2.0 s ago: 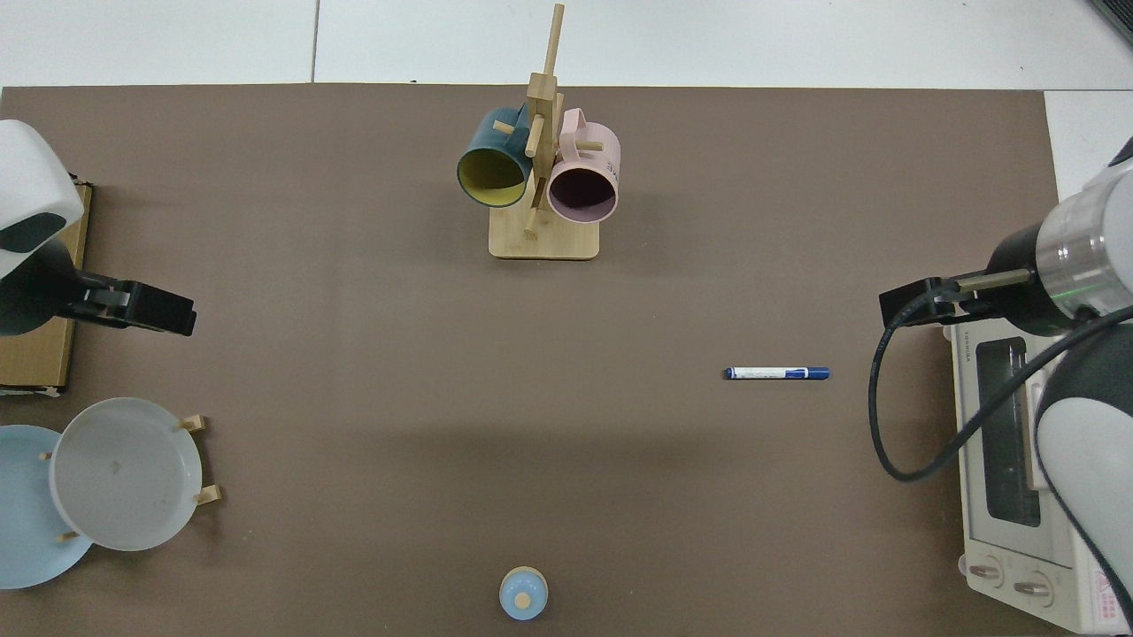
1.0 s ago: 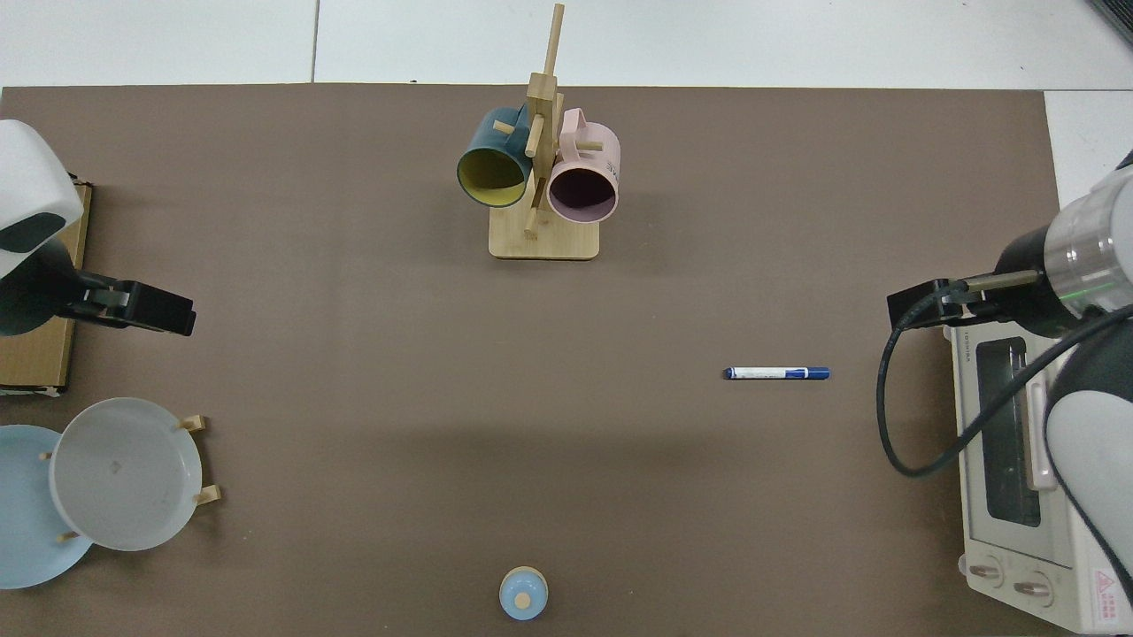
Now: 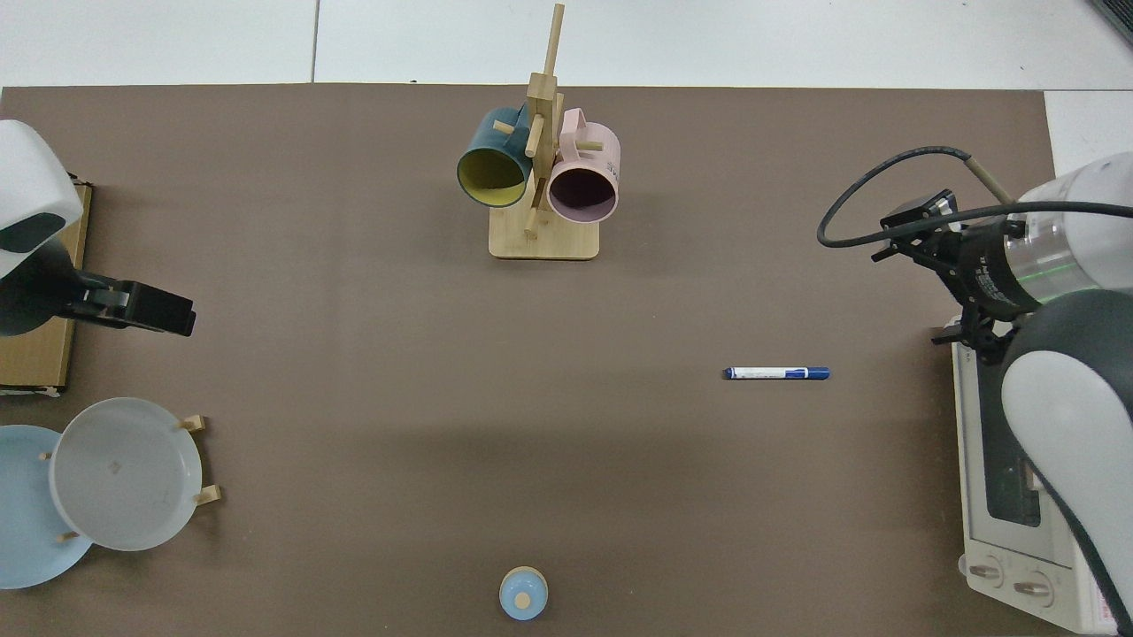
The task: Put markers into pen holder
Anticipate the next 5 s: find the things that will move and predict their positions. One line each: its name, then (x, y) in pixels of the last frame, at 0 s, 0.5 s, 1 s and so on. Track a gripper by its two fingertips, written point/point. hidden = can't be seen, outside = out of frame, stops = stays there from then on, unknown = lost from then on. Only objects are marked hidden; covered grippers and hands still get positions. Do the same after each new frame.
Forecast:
robot's left gripper: (185, 325)/(86, 311) (188, 328)/(89, 313) (189, 328)/(90, 313) (192, 329)/(94, 312) (201, 322)/(103, 302) (206, 325)/(117, 292) (214, 330)/(127, 297) stops
robot's right gripper: (940, 333)/(882, 258) (898, 361)/(865, 281) (829, 356)/(808, 285) (817, 356)/(795, 286) (805, 349)/(787, 281) (800, 366)/(788, 303) (800, 388)/(790, 327) (797, 391)/(786, 330) (787, 380)/(781, 349) (783, 371)/(781, 360) (787, 366)/(785, 355)

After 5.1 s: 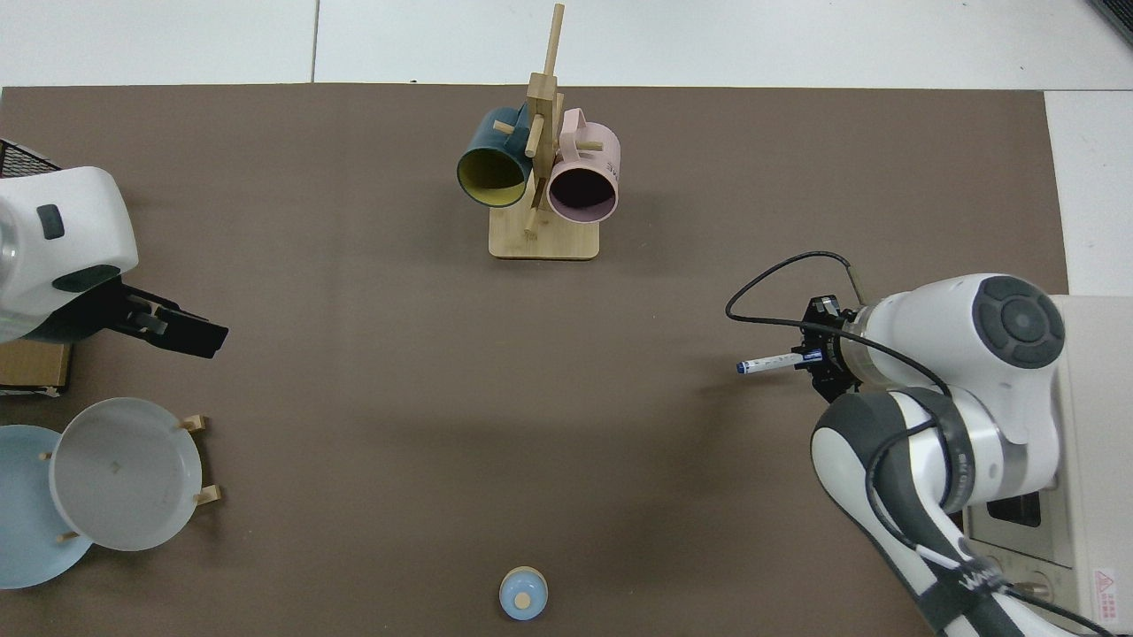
blue and white marker: (790, 361) (787, 386) (710, 429) (642, 451) (639, 449) (639, 449) (639, 449) (637, 447) (629, 441) (620, 434) (605, 418)
robot's left gripper: (217, 338)/(131, 304) (244, 339)/(157, 299) (342, 369)/(270, 309) (465, 443)/(420, 356) (535, 499)/(498, 408) (609, 495)/(574, 404) (620, 487)/(587, 401) (615, 465)/(601, 429) (611, 458)/(604, 439) (603, 452)/(596, 433) (584, 447)/(576, 429)
robot's right gripper: (798, 365)/(795, 353) (833, 388)/(829, 374) (714, 443)/(711, 427) (662, 452)/(659, 436) (651, 456)/(648, 439) (650, 457)/(647, 440) (650, 457)/(647, 440) (649, 455)/(647, 438) (650, 457)/(644, 424) (724, 473)/(673, 391) (849, 403)/(761, 371)

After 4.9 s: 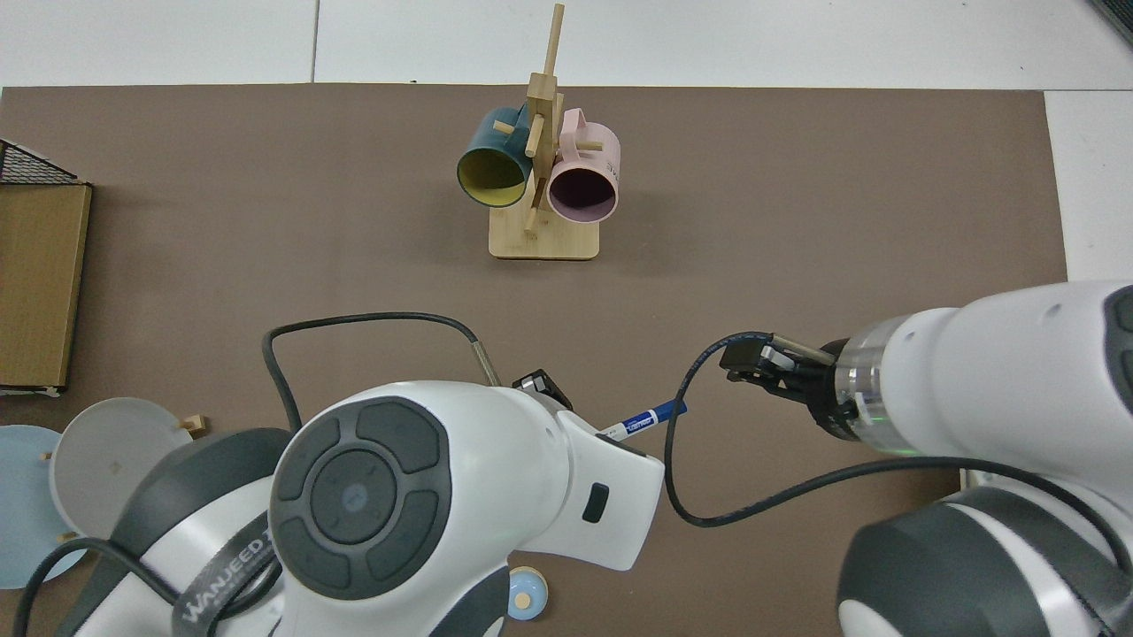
blue and white marker: (621, 430) (540, 372) (418, 375) (209, 333) (0, 318) hidden hidden hidden hidden hidden hidden
robot's left gripper: (593, 454)/(585, 436) (512, 397)/(503, 381) (401, 405)/(390, 390) (162, 369)/(148, 352) outside outside outside outside outside outside outside
robot's right gripper: (819, 415)/(736, 373) (901, 364)/(807, 351) (952, 313)/(852, 308) (945, 311)/(846, 312) (943, 314)/(843, 314) (938, 320)/(838, 310) (953, 328)/(851, 316) (955, 335)/(853, 323) stops

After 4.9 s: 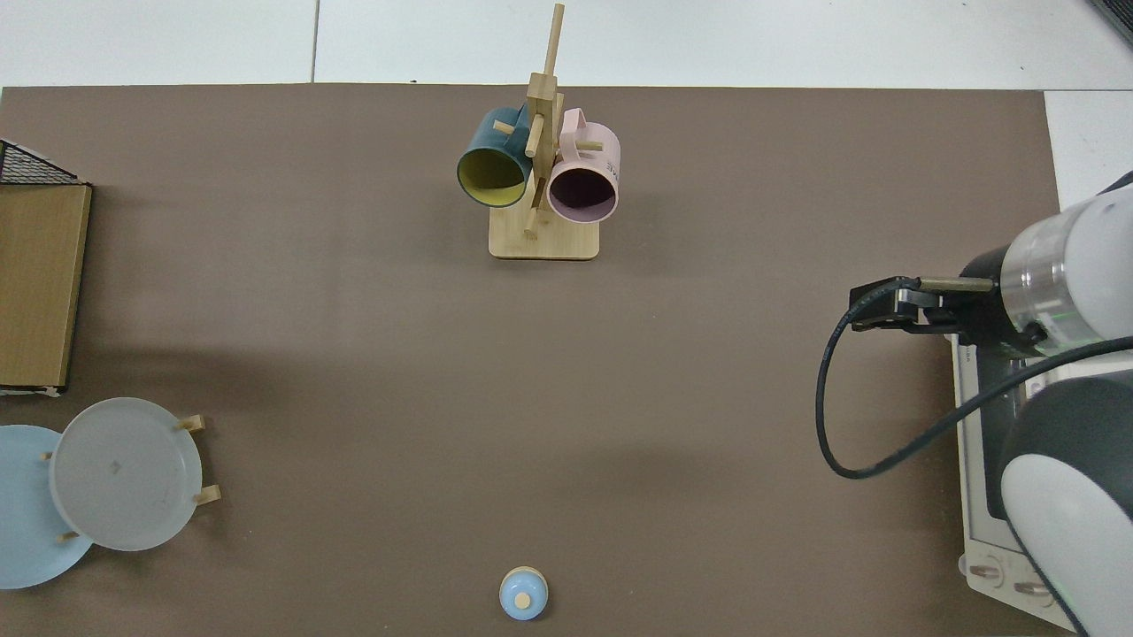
robot's left gripper: outside outside outside outside outside outside outside outside (42, 361)/outside (103, 346)/(12, 314) (102, 343)/(10, 313)

